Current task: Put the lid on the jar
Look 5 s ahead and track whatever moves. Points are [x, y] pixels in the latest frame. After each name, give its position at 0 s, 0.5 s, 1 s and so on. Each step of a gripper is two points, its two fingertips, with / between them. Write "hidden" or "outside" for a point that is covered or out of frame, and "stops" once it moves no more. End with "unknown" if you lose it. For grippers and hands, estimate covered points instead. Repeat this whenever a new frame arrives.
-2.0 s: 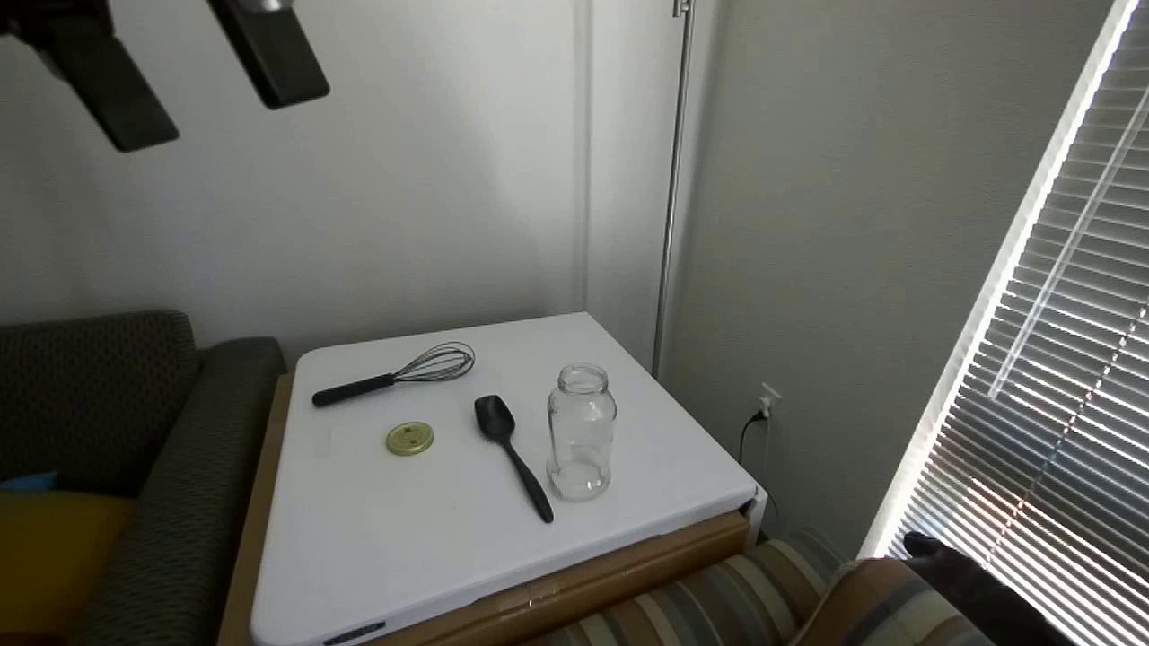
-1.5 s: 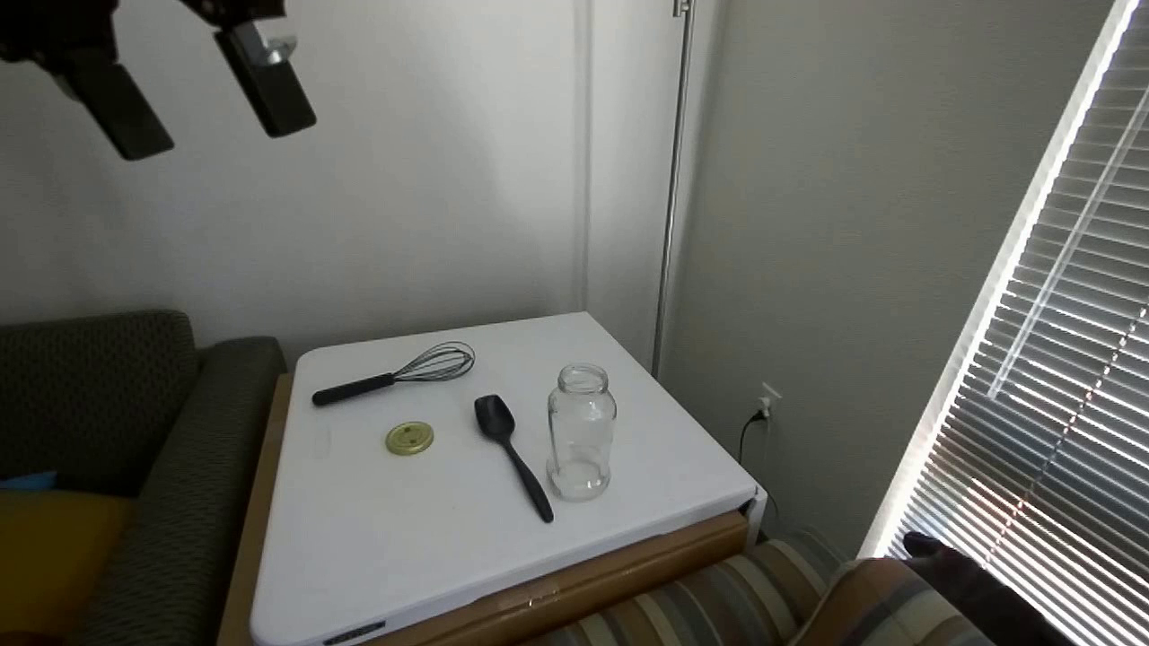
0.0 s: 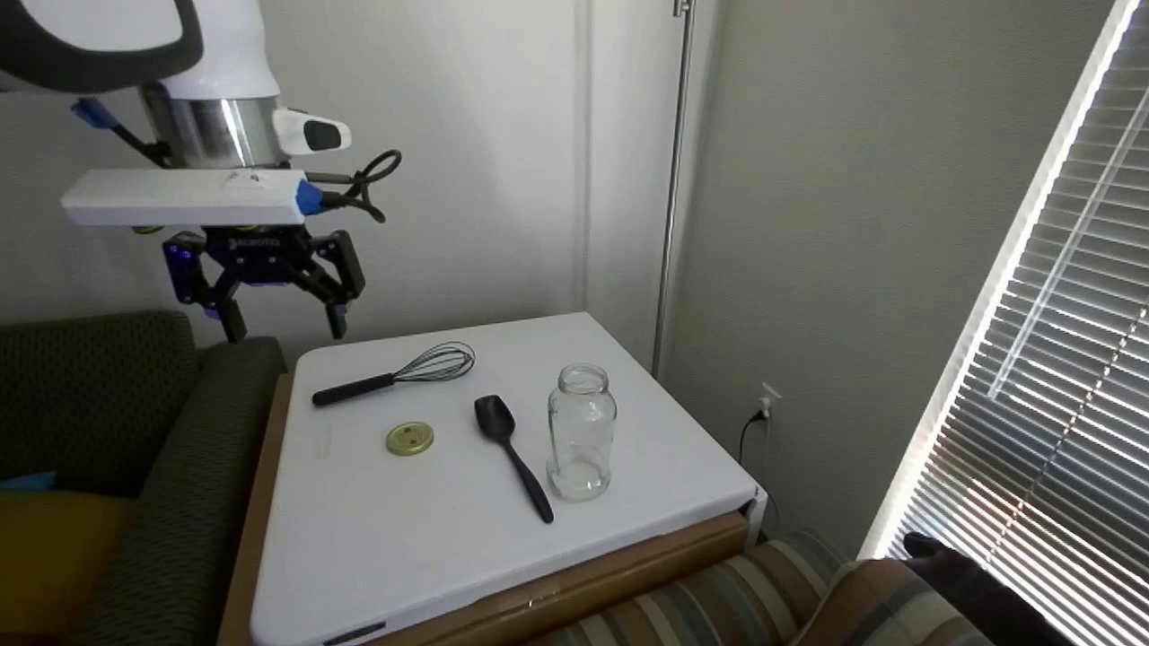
gold jar lid: [409, 438] [409, 438] [409, 438] [409, 438] [409, 438] [409, 438] [409, 438] [433, 431] stops
gripper: [340, 330]/[248, 335] [337, 340]/[247, 345] [351, 379]/[264, 379] [370, 410]/[295, 408] [401, 420]/[334, 423] [407, 418]/[340, 423] [438, 450]/[376, 458] [469, 430]/[413, 432] [469, 425]/[413, 422] [453, 426]/[396, 430] [453, 422]/[397, 430]

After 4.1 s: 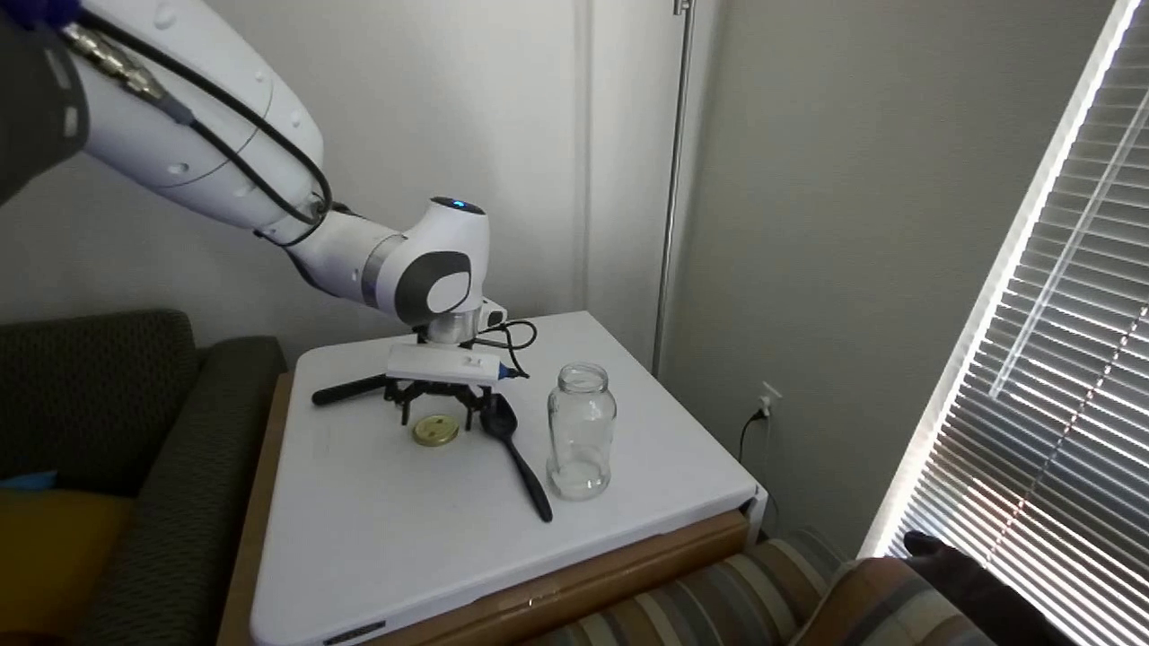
gold jar lid: [434, 429] [431, 430] [427, 431] [429, 431] [430, 431] [429, 422] [425, 406] [421, 391] [439, 350] [483, 304] [512, 285]
gripper: [467, 426]/[410, 423] [453, 426]/[396, 431] [453, 422]/[398, 430] [466, 430]/[410, 434] [466, 433]/[410, 434] [466, 434]/[418, 433] [462, 430]/[419, 430] [438, 406]/[395, 410] [460, 347]/[415, 354] [506, 303]/[459, 312] [539, 283]/[489, 292]

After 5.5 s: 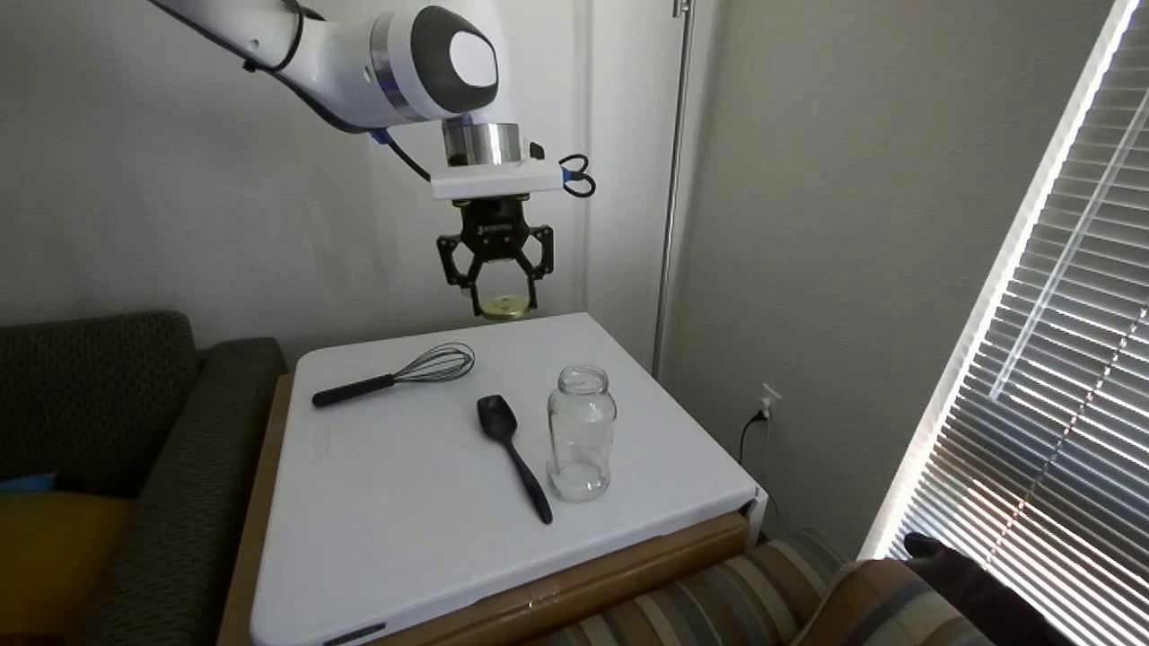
gold jar lid: [506, 307] [543, 318] [580, 328] [578, 346] [579, 362] [593, 369] [594, 370] [590, 364] stops
gripper: [531, 305]/[482, 313] [579, 331]/[530, 335] [607, 334]/[557, 331] [613, 346]/[563, 341] [603, 370]/[555, 361] [619, 382]/[574, 367] [616, 382]/[573, 366] [614, 376]/[571, 359] stops

